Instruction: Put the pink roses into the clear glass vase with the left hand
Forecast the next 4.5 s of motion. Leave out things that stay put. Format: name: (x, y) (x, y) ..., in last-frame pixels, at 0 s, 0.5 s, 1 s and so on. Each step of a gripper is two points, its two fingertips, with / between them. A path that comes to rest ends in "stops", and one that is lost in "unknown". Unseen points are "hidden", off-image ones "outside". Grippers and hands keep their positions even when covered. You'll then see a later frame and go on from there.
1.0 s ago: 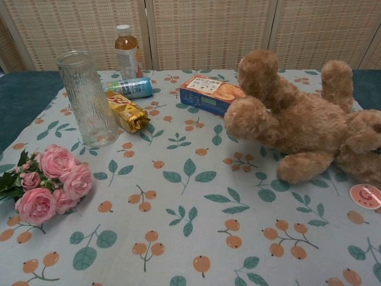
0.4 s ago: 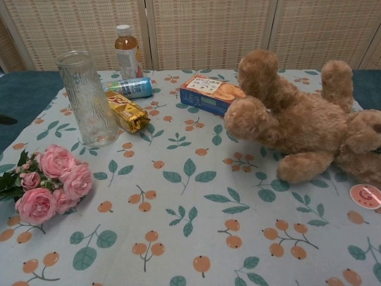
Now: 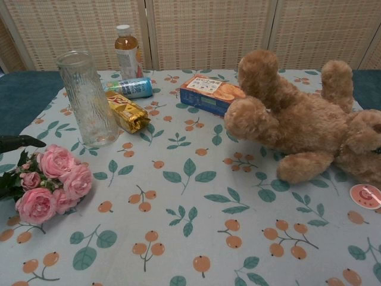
pink rose bouquet: (45, 184) (46, 184) (49, 178) (43, 161) hidden (47, 22) (65, 27) (59, 34) (49, 37) (46, 37)
robot gripper: (46, 145)/(17, 194) (52, 151)/(27, 201) (46, 154)/(30, 182) (37, 141)/(23, 167) outside outside outside (48, 29)/(55, 38) (17, 29)/(38, 62) (0, 36)/(20, 72)

